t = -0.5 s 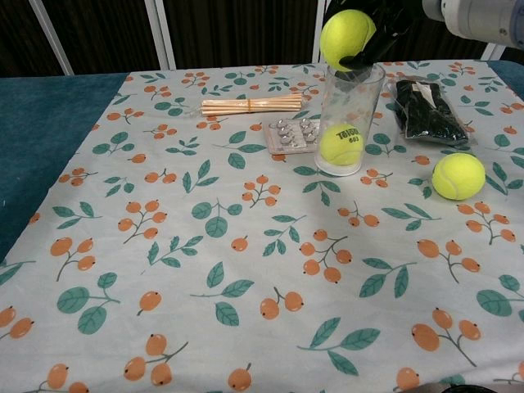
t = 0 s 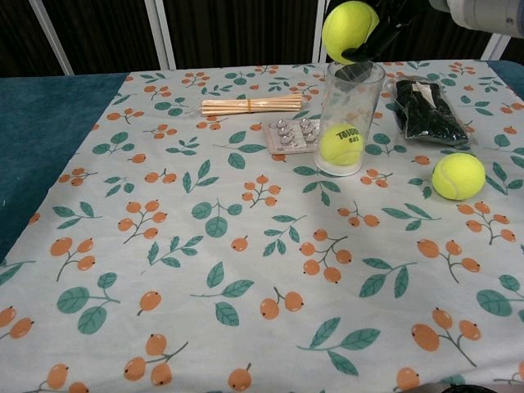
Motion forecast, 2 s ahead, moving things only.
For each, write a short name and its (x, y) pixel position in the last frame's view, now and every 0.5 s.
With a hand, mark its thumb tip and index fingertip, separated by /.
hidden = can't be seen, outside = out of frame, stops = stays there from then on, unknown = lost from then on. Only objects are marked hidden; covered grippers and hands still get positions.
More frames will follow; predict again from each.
yellow tennis ball: (350, 32) (355, 32) (350, 107) stops
black robot hand: (344, 54)/(329, 16) (348, 54)/(335, 15) (358, 87)/(331, 7) (436, 34)/(416, 2) outside

